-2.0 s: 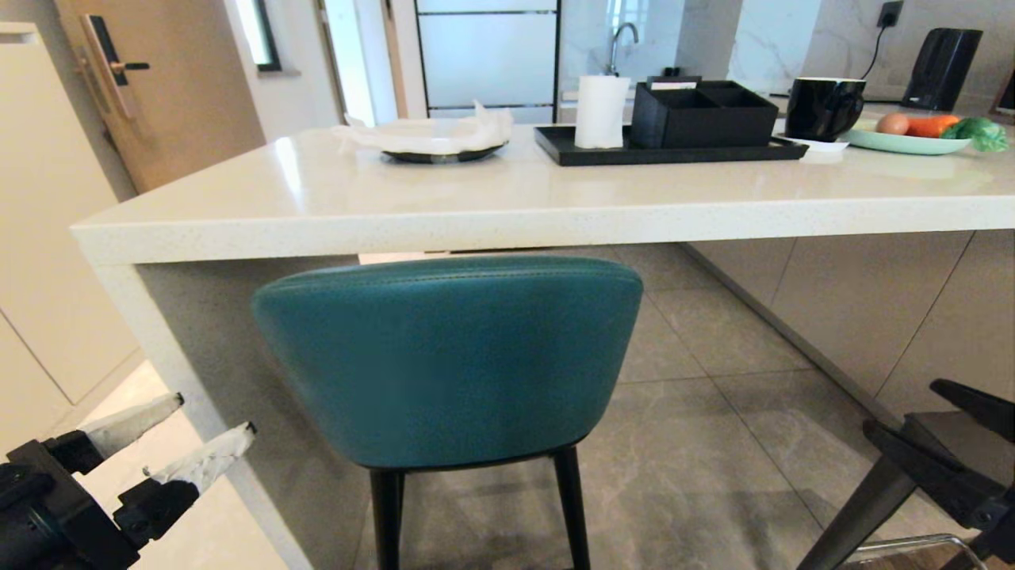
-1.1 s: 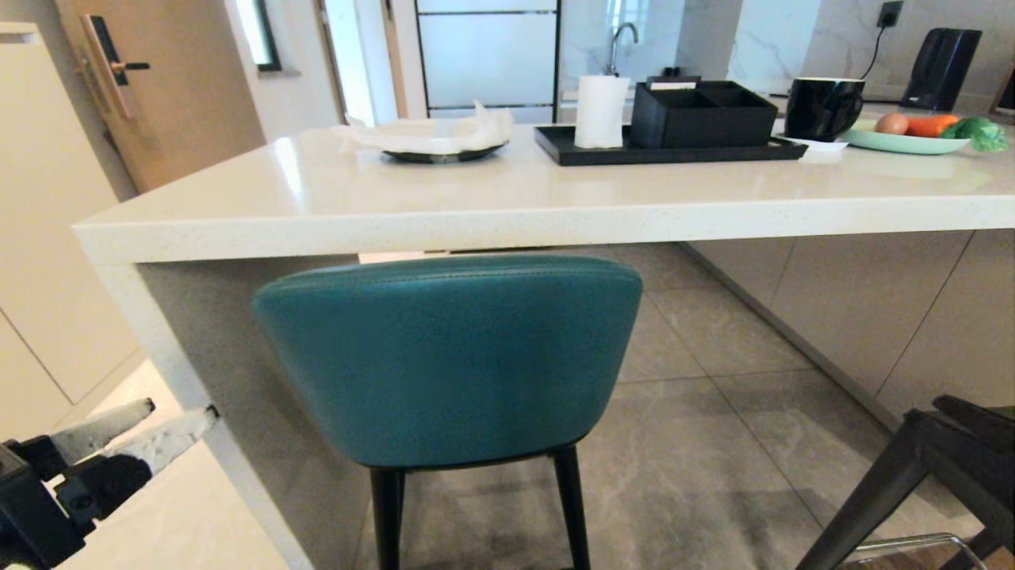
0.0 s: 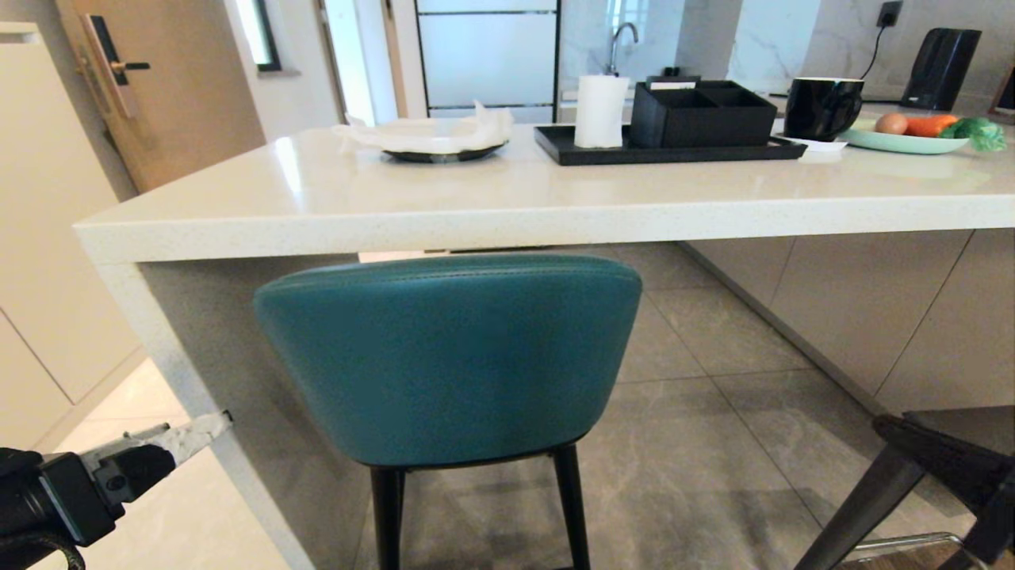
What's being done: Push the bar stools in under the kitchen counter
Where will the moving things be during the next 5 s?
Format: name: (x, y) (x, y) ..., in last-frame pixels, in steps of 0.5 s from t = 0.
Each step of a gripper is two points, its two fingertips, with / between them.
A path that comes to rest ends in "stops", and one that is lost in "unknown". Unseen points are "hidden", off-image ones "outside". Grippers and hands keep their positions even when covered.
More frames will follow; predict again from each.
left gripper: (230, 416)/(168, 426) (227, 395)/(138, 404) (242, 381)/(164, 396) (259, 372)/(188, 392) (278, 374)/(211, 392) (295, 381)/(233, 397) (306, 379)/(247, 394) (318, 370)/(262, 384) (333, 354)/(280, 363) (338, 361)/(285, 366) (335, 373)/(285, 372)
right gripper: (875, 423)/(904, 418) (837, 393)/(853, 397) (788, 389)/(801, 393) (739, 366)/(749, 370) (696, 336)/(705, 342) (660, 326)/(669, 331) (630, 323)/(639, 330) (609, 325)/(617, 333) stops

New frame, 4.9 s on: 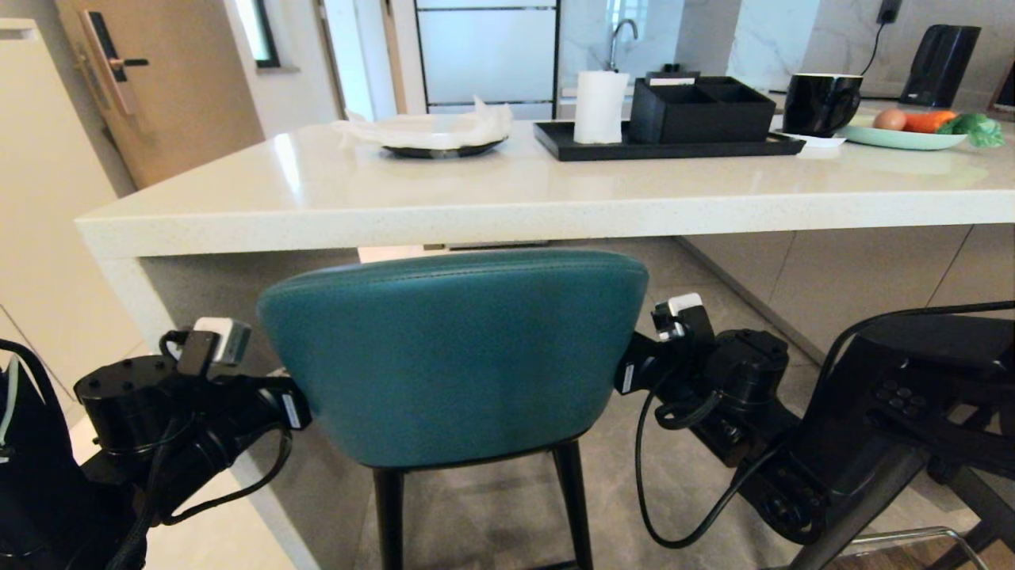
teal bar stool: (458, 385) (462, 385) (465, 386) (468, 386) (468, 386) (468, 386) (471, 385) (475, 387) (480, 389) (473, 385) (472, 385)
gray bar stool: (955, 494) (946, 478) (938, 462) (926, 443) (917, 431) (917, 430) (913, 423) (899, 400) (885, 377) (870, 360) (869, 359)
right gripper: (607, 325)/(615, 332) (610, 323)/(618, 331) (612, 322)/(620, 330) (614, 321)/(622, 329) (614, 321)/(622, 329) (614, 321)/(622, 329) (616, 320)/(624, 328) (620, 320)/(628, 328) (624, 320)/(632, 328) (626, 324)/(634, 332) (629, 326)/(637, 334)

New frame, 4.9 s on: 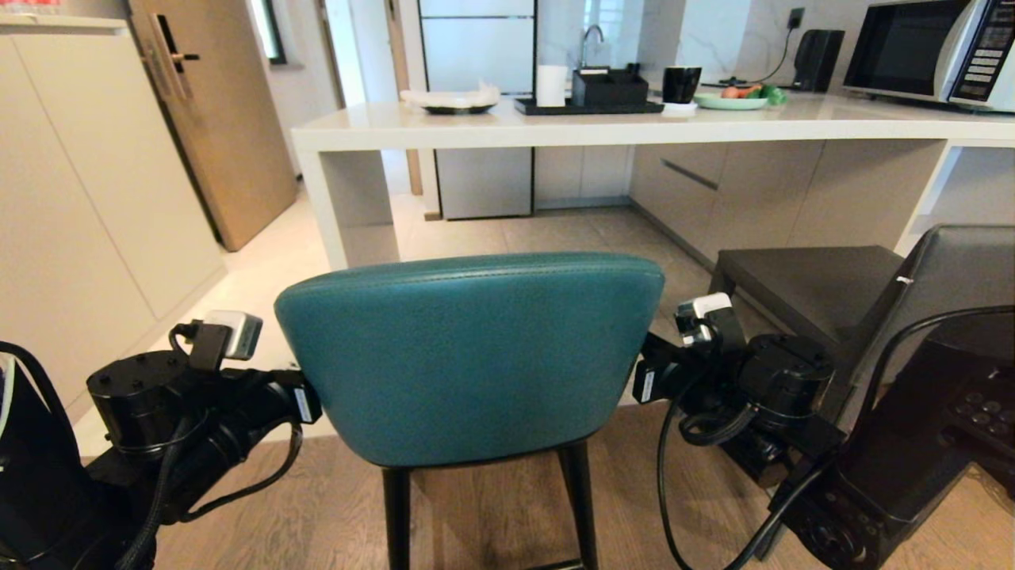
teal bar stool: (473, 385) (466, 385) (438, 399) (451, 404) stops
left gripper: (347, 363)/(295, 366) (342, 359)/(290, 362) (309, 369)/(249, 373) (318, 378)/(258, 381) (270, 362)/(229, 373) (210, 350)/(185, 365) (179, 351)/(162, 362) (140, 348)/(124, 350) outside outside outside
right gripper: (630, 326)/(638, 334) (627, 327)/(635, 335) (622, 324)/(630, 332) (636, 316)/(644, 324) (641, 314)/(649, 322) (672, 311)/(680, 318) (796, 298)/(804, 305) (923, 291)/(929, 301) outside outside outside

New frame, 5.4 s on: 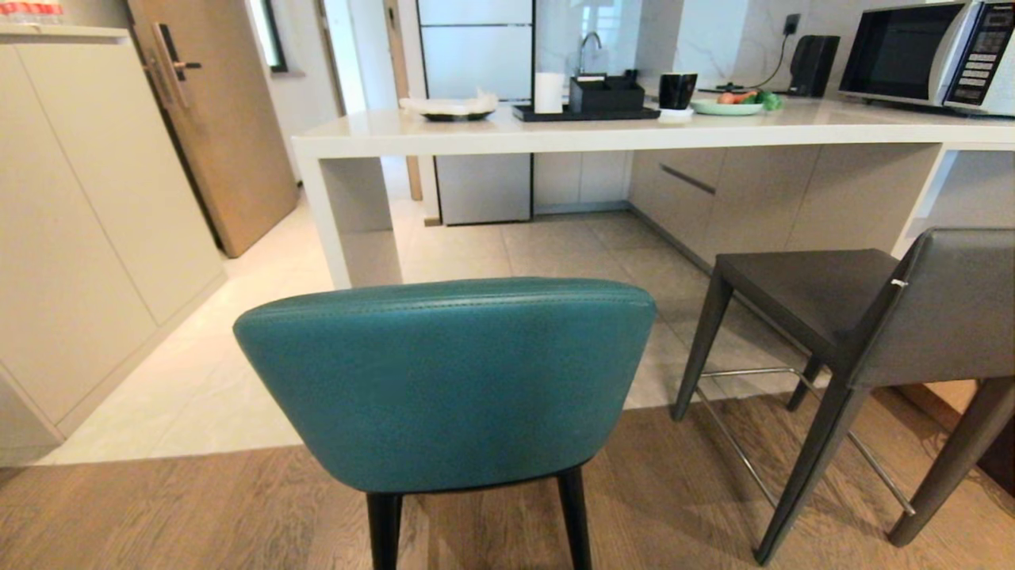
teal bar stool: (454, 404) (454, 404) (454, 404) (454, 404) (454, 404) (454, 404) (454, 404) (451, 410) (446, 421) (425, 432) (356, 432)
gray bar stool: (869, 359) (869, 359) (869, 359) (869, 359) (869, 359) (869, 359) (869, 359) (872, 362) (878, 369) (884, 378) (869, 378)

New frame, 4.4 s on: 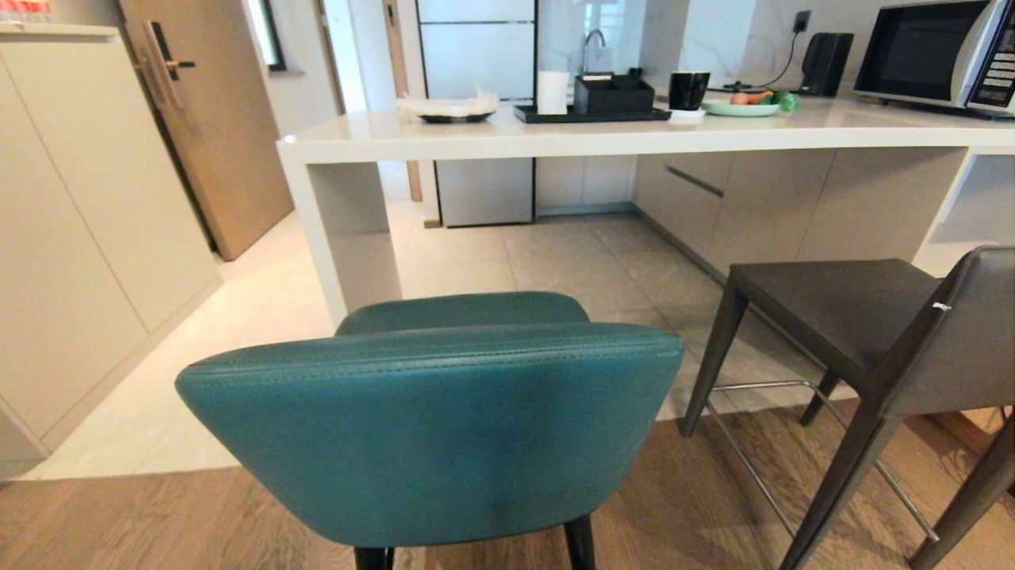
teal bar stool: (439, 432) (370, 432) (296, 432) (241, 435) (198, 434) (161, 431) (131, 428) (109, 424) (101, 423) (98, 427) (88, 437)
gray bar stool: (887, 378) (872, 378) (853, 378) (823, 380) (781, 380) (727, 381) (666, 382) (604, 383) (576, 385) (579, 393) (588, 409)

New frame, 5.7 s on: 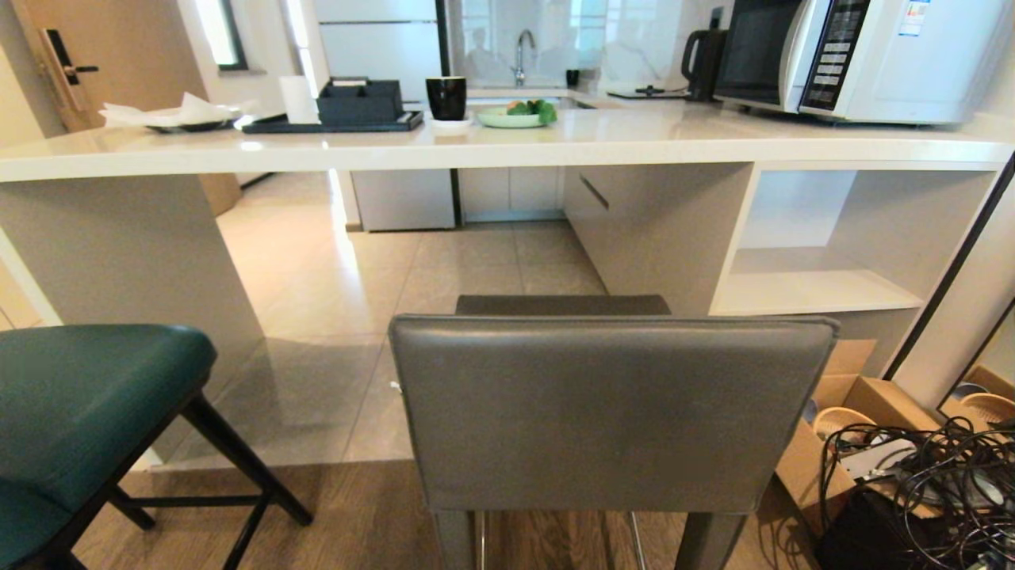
gray bar stool: (599, 434) (599, 434) (599, 434) (599, 434) (596, 433) (585, 420) (573, 403) (565, 396) (554, 392) (544, 388) (543, 383)
left gripper: outside outside (161, 412)/(147, 409) (319, 359)/(301, 356) (383, 362)/(358, 360) (417, 360)/(389, 359) (421, 350)/(391, 351) (424, 341)/(393, 345) (423, 336)/(392, 340) (421, 331)/(392, 336) (428, 318)/(399, 324)
right gripper: outside outside outside (899, 366)/(907, 373) (823, 355)/(831, 363) (761, 333)/(769, 340) (732, 310)/(740, 318) (716, 303)/(724, 311) (701, 298)/(709, 306) (685, 293)/(693, 301) (680, 293)/(688, 301)

